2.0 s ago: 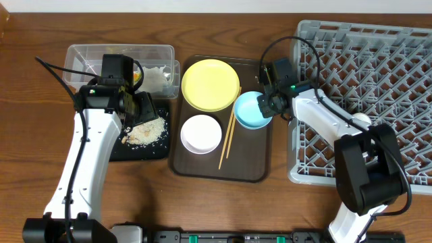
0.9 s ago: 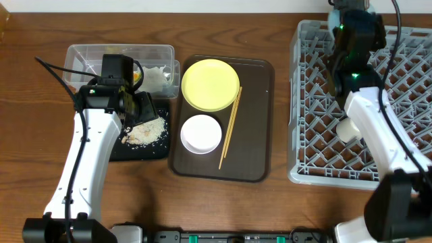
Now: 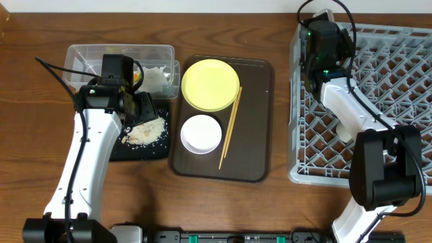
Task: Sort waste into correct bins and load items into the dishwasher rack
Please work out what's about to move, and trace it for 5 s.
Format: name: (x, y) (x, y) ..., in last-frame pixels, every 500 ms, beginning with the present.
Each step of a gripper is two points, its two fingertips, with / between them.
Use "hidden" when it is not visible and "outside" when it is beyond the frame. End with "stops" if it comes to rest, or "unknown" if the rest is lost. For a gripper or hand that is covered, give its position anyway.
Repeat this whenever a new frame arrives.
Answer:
light blue bowl: hidden (337, 24) (331, 35) (318, 51) (314, 56) (314, 58) stops
pale pink bowl: (201, 134) (201, 134) (201, 134) (201, 134) (201, 134) (201, 134) (210, 124) (225, 106) (297, 71) (383, 35) (381, 51)
robot's left gripper: (128, 120)/(150, 112) (129, 120)/(150, 112) (129, 120)/(150, 112) (128, 120)/(150, 112) (128, 120)/(150, 112) (118, 128)/(139, 118) (104, 135)/(124, 121) stops
robot's right gripper: (344, 35)/(344, 35) (352, 24)/(352, 24) (342, 36)/(342, 36) (320, 64)/(331, 60) (303, 52)/(328, 46) (232, 98)/(250, 89) (216, 132)/(225, 127) (229, 119)/(229, 119) (336, 39)/(336, 39) (404, 35)/(404, 35) (396, 42)/(396, 42)

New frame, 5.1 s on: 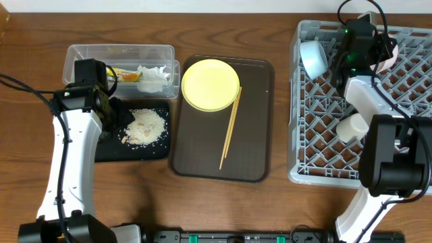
pale pink bowl: (381, 54) (375, 40) (373, 36) (364, 43) (356, 49) (348, 55) (346, 56) stops
robot's right gripper: (395, 40)/(395, 40) (390, 32)/(390, 32) (389, 32)/(389, 32) (380, 41)/(381, 41) (355, 53)/(359, 53) (344, 64)/(356, 63) (283, 61)/(310, 56) (234, 74)/(252, 71) (237, 82)/(248, 82) (236, 81)/(239, 81) (236, 83)/(236, 83)

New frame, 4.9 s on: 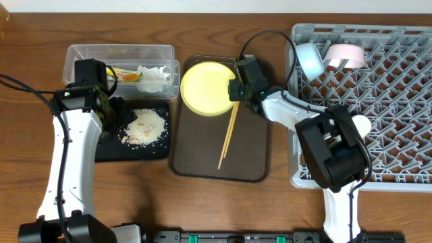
yellow plate: (209, 88) (211, 90) (265, 70) (337, 84) (344, 101) (338, 102) (331, 103) stops
robot's right gripper: (236, 84)/(236, 84) (239, 81)/(239, 81) (306, 55)/(306, 55) (390, 67)/(390, 67) (366, 77)/(366, 77) (339, 69)/(368, 63) (273, 72)/(293, 66) (231, 116)/(245, 111) (236, 121)/(251, 119) (233, 115)/(248, 113) (234, 118)/(249, 116)

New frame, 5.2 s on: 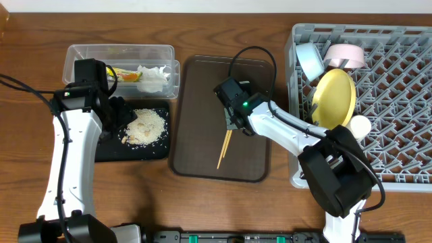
wooden chopstick: (233, 122) (234, 123) (241, 125) (249, 126) (275, 124) (305, 123) (303, 127) stops
wooden chopstick: (227, 133) (226, 133) (226, 133) (227, 133) (227, 133) (227, 133) (227, 133) (227, 133) (227, 133) (243, 126) (263, 118)
robot's right gripper: (235, 117)/(251, 116) (234, 118)/(250, 116) (238, 121)/(249, 120) (246, 123)/(246, 123) (278, 105)/(278, 105) (304, 116)/(304, 116) (300, 117)/(312, 116) (285, 83)/(300, 81) (227, 113)/(240, 108) (228, 127)/(235, 126) (238, 125)/(238, 125)

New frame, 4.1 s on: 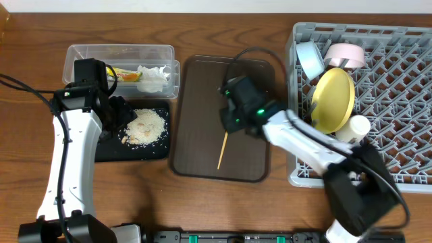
wooden chopstick: (227, 133) (247, 125) (267, 117) (286, 112) (296, 122) (304, 130) stops
robot's left gripper: (102, 135)/(126, 118) (102, 135)/(126, 118) (102, 135)/(126, 118) (108, 132)/(133, 115) (125, 124)/(153, 113) (132, 124)/(160, 114) (132, 131)/(161, 123) (115, 151)/(151, 142) (111, 154)/(148, 146) stops
robot's right gripper: (222, 118)/(235, 114) (232, 127)/(236, 126) (242, 120)/(242, 120) (295, 104)/(295, 104) (302, 110)/(308, 110) (289, 104)/(304, 105) (294, 103)/(314, 103) (302, 132)/(339, 134) (307, 136)/(344, 139) (307, 154)/(344, 156) (317, 124)/(356, 121)

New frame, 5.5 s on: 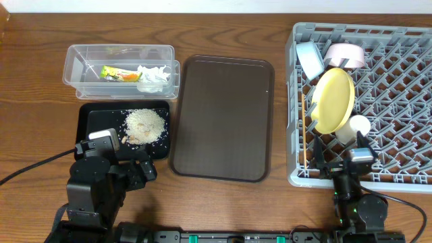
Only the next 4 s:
robot's left gripper: (111, 154)/(148, 146) (111, 154)/(148, 146) (111, 154)/(148, 146) (110, 154)/(148, 146) (113, 142)/(147, 135) (113, 136)/(149, 133) (122, 139)/(156, 138) stops

